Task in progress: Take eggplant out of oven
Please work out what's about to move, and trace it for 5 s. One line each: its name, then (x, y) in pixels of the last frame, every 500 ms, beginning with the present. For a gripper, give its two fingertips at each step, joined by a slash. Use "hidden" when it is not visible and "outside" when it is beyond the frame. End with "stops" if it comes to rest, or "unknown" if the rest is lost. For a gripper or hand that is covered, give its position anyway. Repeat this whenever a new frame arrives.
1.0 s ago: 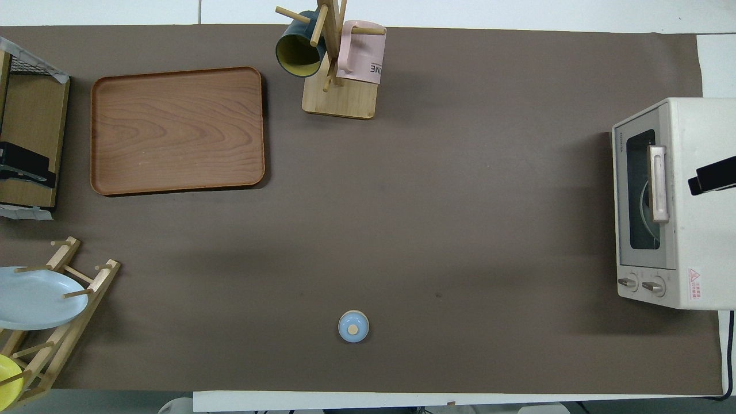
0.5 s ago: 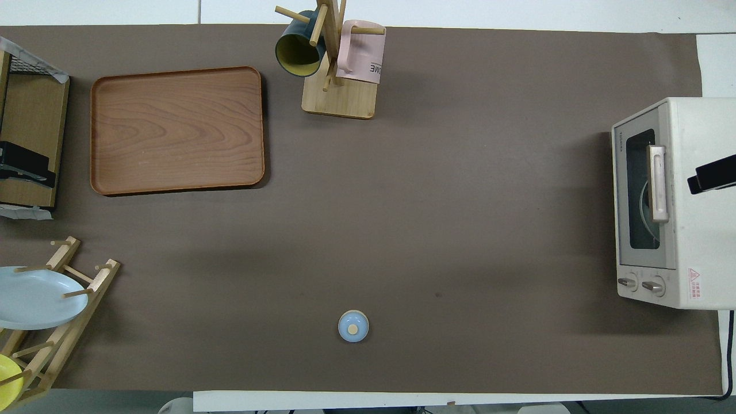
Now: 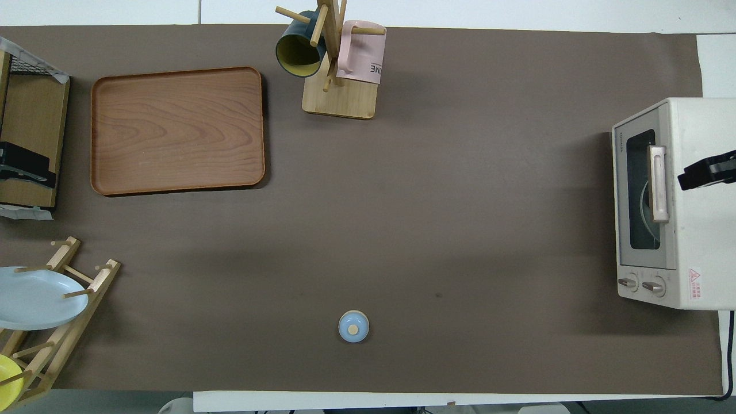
toaster oven door: (644, 186) (644, 186) (642, 186) (591, 192) (583, 195) stops
pale green plate: (679, 207) (679, 207) (679, 207) (656, 209) hidden (638, 207) (637, 203) (628, 201) (506, 213) (372, 226) (343, 230)
dark purple eggplant: hidden hidden hidden hidden hidden hidden hidden hidden (511, 201) (407, 219) (377, 225)
robot's left gripper: (46, 179)/outside (46, 179)/outside (46, 179)/outside (46, 179)/outside (46, 179)/outside (46, 179)/outside (46, 179)/outside (46, 179)/outside (46, 179)/outside (46, 179)/outside (110, 201)/(49, 210)
robot's right gripper: (714, 175)/(682, 182) (664, 184)/(663, 184) (661, 187)/(660, 187) (549, 180)/(549, 180) (558, 165)/(542, 167) (609, 205)/(576, 208) (616, 211)/(586, 219) (597, 218)/(591, 220) (471, 223)/(469, 223) (316, 234)/(314, 234) (333, 200)/(310, 202)

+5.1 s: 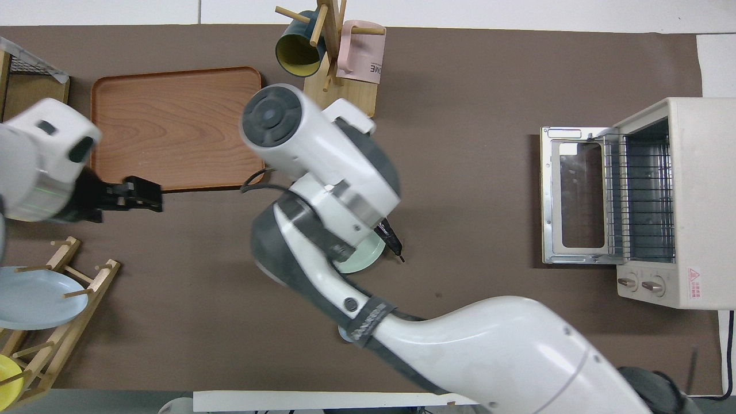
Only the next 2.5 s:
toaster oven door: (582, 195) (582, 195) (582, 195) (592, 193) (644, 186) (644, 186)
dark purple eggplant: (377, 225) (377, 225) (375, 225) (343, 217) (215, 163) (183, 150)
robot's left gripper: (168, 206)/(112, 217) (344, 200)/(310, 226) (379, 203)/(353, 223) (337, 193)/(320, 205) (202, 135)/(182, 142) (179, 125)/(144, 129)
robot's right gripper: (369, 182)/(346, 184) (501, 201)/(498, 201) (538, 210)/(535, 211) (556, 199)/(554, 200) (671, 176)/(654, 181) outside/(710, 175)

